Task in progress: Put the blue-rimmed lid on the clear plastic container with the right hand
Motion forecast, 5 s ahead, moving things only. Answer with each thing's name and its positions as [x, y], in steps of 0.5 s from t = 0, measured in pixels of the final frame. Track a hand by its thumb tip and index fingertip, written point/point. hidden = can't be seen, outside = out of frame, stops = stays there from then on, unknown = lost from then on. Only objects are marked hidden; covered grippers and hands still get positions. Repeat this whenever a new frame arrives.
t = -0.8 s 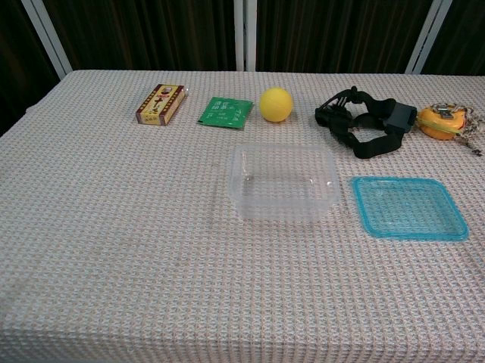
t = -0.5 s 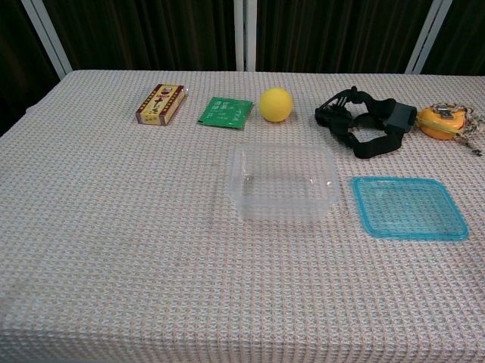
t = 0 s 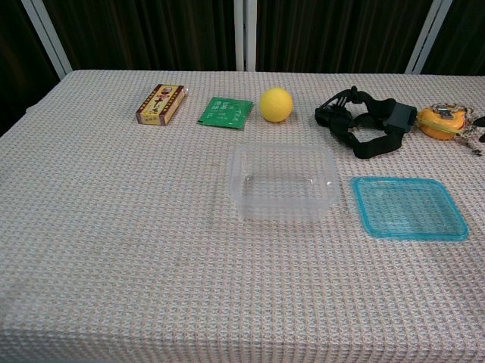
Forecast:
blue-rimmed lid: [409, 208] [409, 208] [408, 208] [405, 195] [380, 164] [300, 168] [278, 172] [284, 174] [292, 175] [304, 173] [319, 167]
clear plastic container: [283, 181] [283, 181] [283, 181] [283, 181] [283, 181] [283, 181] [283, 182] [286, 184] [292, 185] [304, 182] [318, 177]
right robot hand: [483, 216]/[480, 140] [447, 230]/[427, 159] [420, 240]/[391, 174] [416, 229]/[387, 163] [391, 198]/[359, 130] [301, 199]/[288, 136] [276, 202]/[272, 141] [282, 205]/[279, 143] [292, 207]/[286, 145] [305, 204]/[299, 142] [322, 199]/[315, 137]

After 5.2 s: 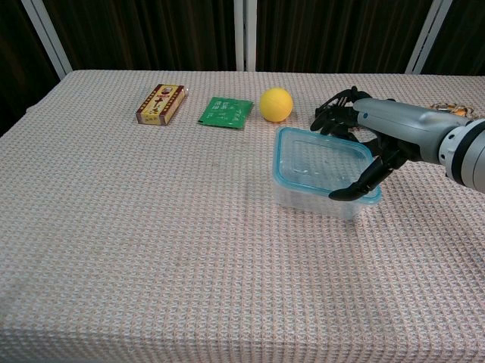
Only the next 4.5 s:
blue-rimmed lid: [326, 164] [330, 168] [330, 169] [327, 169] [328, 171] [338, 173] [324, 172] stops
clear plastic container: [324, 175] [328, 177] [329, 179] [326, 179] [327, 180] [336, 178] [323, 181] stops
right robot hand: [329, 196]/[322, 135] [335, 199]/[326, 138] [348, 209]/[330, 141] [365, 214]/[346, 155] [387, 250]/[362, 188] [386, 257]/[380, 215] [381, 210]/[364, 157] [373, 206]/[356, 153] [367, 209]/[353, 157] [417, 170]/[406, 81]

